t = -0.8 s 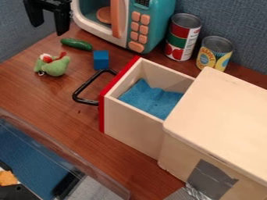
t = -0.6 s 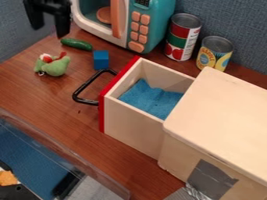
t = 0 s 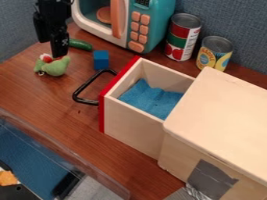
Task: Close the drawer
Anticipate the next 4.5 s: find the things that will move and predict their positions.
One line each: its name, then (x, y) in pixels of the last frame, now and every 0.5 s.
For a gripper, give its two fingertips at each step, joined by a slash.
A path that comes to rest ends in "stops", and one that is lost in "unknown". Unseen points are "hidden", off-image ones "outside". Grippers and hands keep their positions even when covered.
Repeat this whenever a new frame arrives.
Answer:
wooden drawer with red front: (144, 104) (144, 104) (144, 104) (144, 104) (144, 104) (153, 111) (180, 120) (197, 128) (205, 131) (207, 132)
black robot gripper: (44, 42)/(60, 57) (53, 46)/(59, 64) (64, 53)/(61, 73) (75, 60)/(62, 82) (85, 71)/(70, 96) (94, 75)/(77, 99) (118, 83)/(102, 108) (134, 92)/(118, 119) (140, 97)/(124, 125) (114, 76)/(101, 101)

